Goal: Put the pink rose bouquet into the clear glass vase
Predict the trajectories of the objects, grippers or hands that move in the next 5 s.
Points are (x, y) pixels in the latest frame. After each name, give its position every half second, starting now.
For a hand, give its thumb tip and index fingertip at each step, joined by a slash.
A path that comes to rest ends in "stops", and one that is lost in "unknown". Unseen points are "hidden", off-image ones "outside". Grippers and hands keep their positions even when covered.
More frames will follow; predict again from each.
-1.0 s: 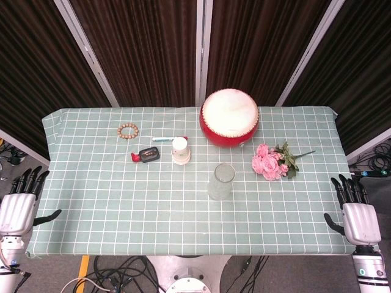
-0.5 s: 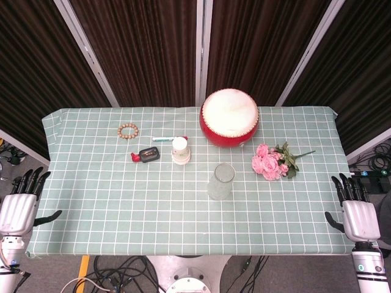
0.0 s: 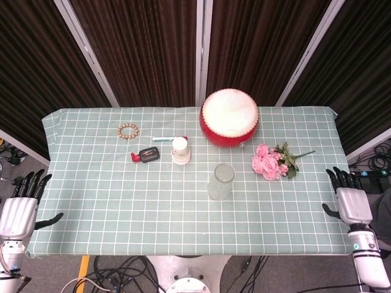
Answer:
pink rose bouquet: (278, 161) (278, 161) (278, 161) (279, 162) (282, 164) (281, 158) (277, 143) (273, 131) (260, 140) (250, 148) (249, 149)
left robot hand: (63, 214)/(52, 175) (56, 214)/(45, 175) (52, 213)/(43, 174) (50, 214)/(40, 174) (48, 213)/(39, 173) (48, 214)/(40, 174) (48, 215)/(42, 175) (47, 215)/(42, 175) (46, 215)/(40, 175) stops
right robot hand: (323, 204)/(326, 170) (299, 178)/(296, 145) (282, 174)/(276, 143) (279, 173)/(272, 151) (284, 175)/(278, 151) (287, 170)/(281, 141) (285, 155)/(278, 118) (282, 147)/(268, 116) (261, 157)/(252, 133) (249, 166)/(243, 145) (248, 167)/(242, 147)

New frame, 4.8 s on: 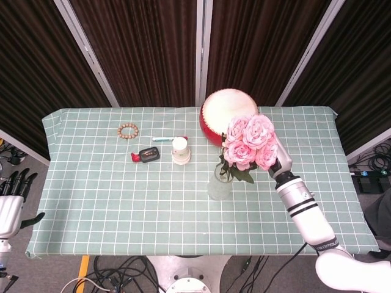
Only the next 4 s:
pink rose bouquet: (247, 149) (251, 149) (247, 153) (240, 158) (231, 162) (223, 163) (219, 161) stops
right robot hand: (246, 167)/(240, 147) (250, 167)/(246, 147) (246, 170)/(241, 150) (239, 174)/(233, 155) (231, 178)/(226, 158) (229, 180)/(228, 148) (258, 182)/(262, 137) (307, 196)/(314, 157) (321, 218)/(328, 181)

